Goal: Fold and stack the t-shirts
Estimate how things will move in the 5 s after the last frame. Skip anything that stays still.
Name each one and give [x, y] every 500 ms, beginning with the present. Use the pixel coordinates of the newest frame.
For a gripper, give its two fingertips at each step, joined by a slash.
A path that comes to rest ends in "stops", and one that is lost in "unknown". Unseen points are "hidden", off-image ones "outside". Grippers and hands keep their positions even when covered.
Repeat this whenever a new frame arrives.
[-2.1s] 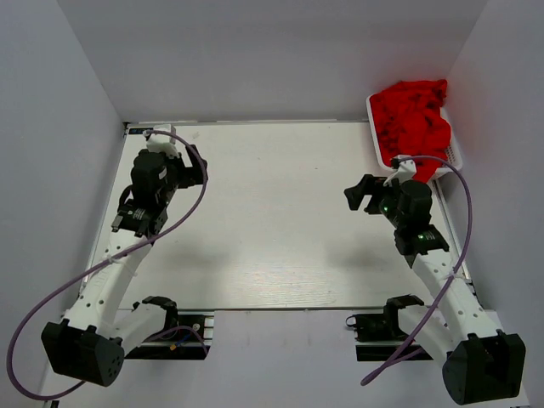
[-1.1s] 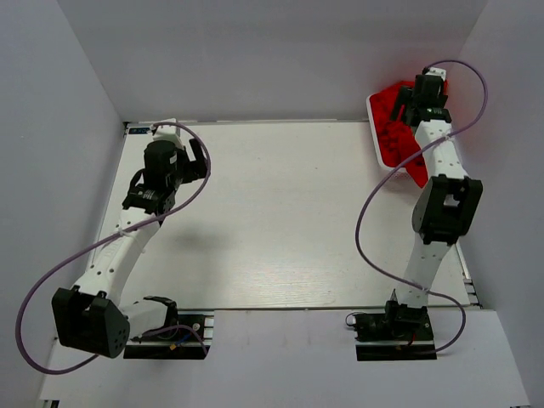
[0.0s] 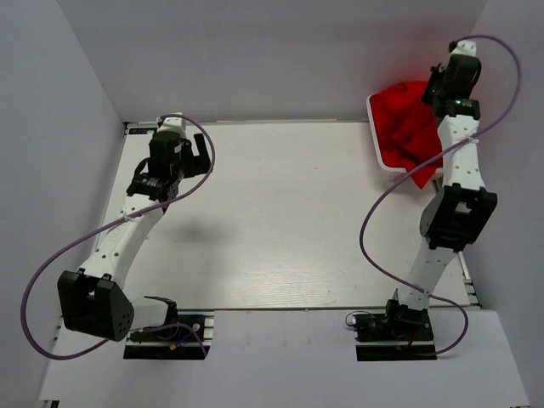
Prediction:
red t-shirt: [414, 115] [415, 91] [354, 105] [277, 179] [253, 209] [253, 210] [253, 209] [254, 207] [254, 205] [258, 173] [263, 171]
robot's left gripper: [177, 162]/[207, 158] [180, 171]/[210, 167] [172, 189]/[203, 184] [166, 204]/[197, 197] [175, 214]/[205, 206] [180, 220]/[208, 209] [188, 228]/[213, 218] [201, 220]/[213, 215] [207, 195]/[207, 195] [164, 132]/[164, 132] [131, 121]/[131, 121]
robot's right gripper: [431, 89]/[431, 89] [452, 16]/[452, 16] [383, 19]/[383, 19] [280, 154]/[280, 154] [273, 190]/[291, 180] [298, 202]/[320, 191] [295, 223]/[316, 215] [290, 220]/[306, 214] [307, 194]/[308, 194] [361, 154]/[361, 153] [379, 150]/[379, 150]

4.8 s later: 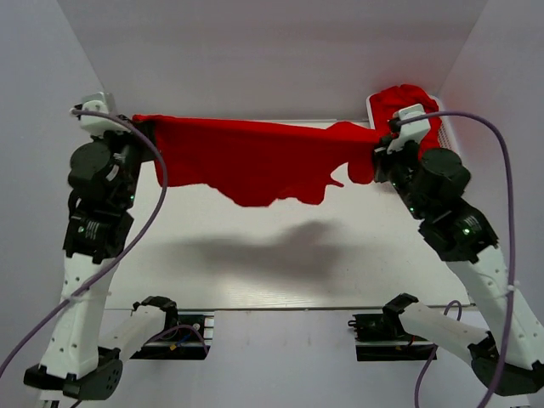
red t-shirt: [259, 157] [267, 185] [277, 207] [283, 202] [284, 194] [284, 194] [284, 194] [284, 194] [284, 195] [279, 191] [273, 188]
robot's left gripper: [145, 120]/[145, 120] [147, 125]/[147, 125] [209, 182]/[209, 182] [220, 164]/[221, 164] [204, 164]/[227, 157] [238, 160]/[263, 162] [336, 218]/[354, 237] [345, 235]/[361, 255] [348, 243]/[348, 243] [305, 230]/[305, 230] [285, 218]/[285, 218]
robot's right gripper: [372, 142]/[372, 141] [382, 150]/[383, 149] [340, 177]/[340, 176] [330, 156]/[342, 154] [332, 159]/[356, 156] [353, 183]/[379, 187] [400, 185]/[429, 199] [412, 176]/[442, 192] [410, 179]/[440, 194] [401, 183]/[432, 195] [382, 186]/[411, 192]

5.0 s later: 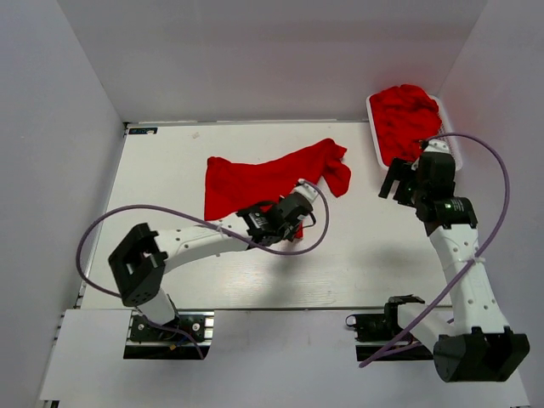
red t-shirt: [273, 188] [273, 188] [273, 188] [273, 188] [273, 188] [272, 188] [270, 187] [270, 187] [269, 183] [275, 161] [279, 147]
robot's left gripper: [287, 221]/[287, 221] [252, 180]/[252, 180] [247, 197]/[276, 206] [244, 237]/[270, 244] [254, 229]/[265, 231] [256, 235]/[256, 235] [261, 215]/[261, 215] [260, 213]/[260, 213] [251, 197]/[251, 197] [196, 112]/[196, 112] [106, 74]/[106, 74]
robot's right gripper: [384, 185]/[414, 192] [349, 193]/[374, 197] [339, 184]/[363, 188] [341, 184]/[365, 188] [344, 181]/[369, 185] [345, 181]/[370, 185] [337, 189]/[361, 192] [332, 187]/[354, 189] [346, 184]/[346, 184] [394, 122]/[394, 122] [442, 88]/[442, 88]

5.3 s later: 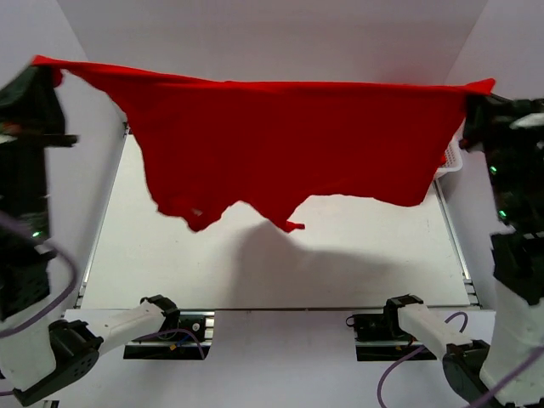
red t-shirt: [280, 140] [254, 215] [265, 239] [273, 240] [276, 228] [279, 221] stops
robot's left gripper: [36, 59]/[36, 59] outside [180, 101]/[180, 101] [200, 142]/[200, 142] [204, 131]/[204, 131] [204, 120]/[227, 119] [193, 124]/[218, 123] [176, 199]/[203, 193] [179, 230]/[205, 222] [180, 231]/[206, 223] [171, 250]/[195, 234]
robot's right gripper: [475, 82]/[475, 82] [485, 127]/[485, 127] [366, 154]/[366, 154] [340, 164]/[340, 164] [339, 144]/[340, 144] [329, 136]/[350, 138] [320, 136]/[341, 136] [323, 174]/[345, 175] [325, 179]/[348, 180] [327, 183]/[350, 184] [327, 188]/[350, 191]

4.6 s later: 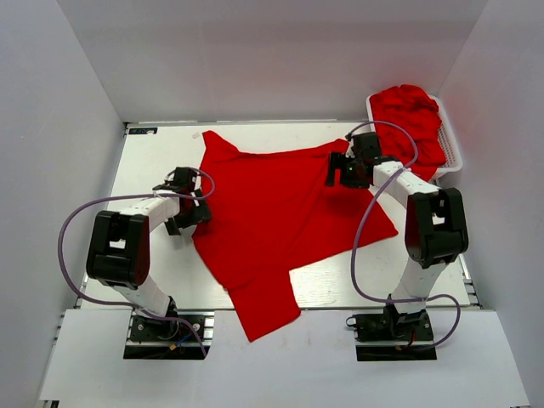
red t-shirt: [279, 221] [274, 223] [270, 224] [270, 224] [268, 211] [266, 197] [265, 190] stops
robot's left gripper: [178, 234]/[204, 223] [169, 257]/[192, 241] [167, 231]/[190, 214] [177, 200]/[201, 190] [197, 164]/[219, 156] [203, 138]/[224, 130] [182, 140]/[207, 132] [205, 255]/[231, 249] [208, 295]/[236, 294] [213, 298]/[235, 298] [215, 298]/[233, 299]
robot's right gripper: [327, 184]/[350, 185] [327, 188]/[350, 191] [329, 193]/[352, 197] [330, 193]/[354, 196] [331, 190]/[354, 193] [321, 172]/[343, 176] [332, 173]/[355, 176] [338, 206]/[362, 209] [345, 209]/[370, 214] [348, 210]/[373, 215] [348, 216]/[374, 221]

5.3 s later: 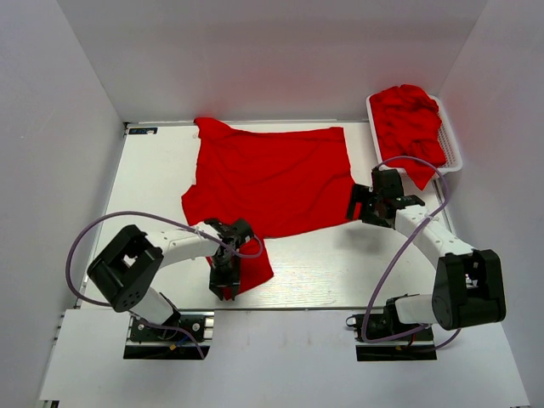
red t-shirt: [265, 190] [265, 190] [265, 188] [266, 188] [267, 186] [269, 176] [256, 161] [221, 187] [230, 236] [280, 246] [276, 224]
robot's left gripper: [221, 298]/[232, 298] [228, 288]/[228, 288] [232, 259]/[232, 259] [231, 259]/[231, 259] [230, 257]/[230, 257] [228, 196]/[228, 196] [137, 116]/[137, 116] outside [75, 37]/[75, 37] [219, 100]/[219, 100] [203, 120]/[203, 120]
robot's right gripper: [348, 215]/[374, 220] [348, 216]/[374, 220] [350, 216]/[375, 221] [351, 209]/[376, 216] [359, 211]/[367, 213] [369, 181]/[369, 181] [394, 112]/[394, 112] [438, 115]/[438, 115] [407, 129]/[407, 129] [354, 157]/[354, 157] [344, 133]/[344, 133]

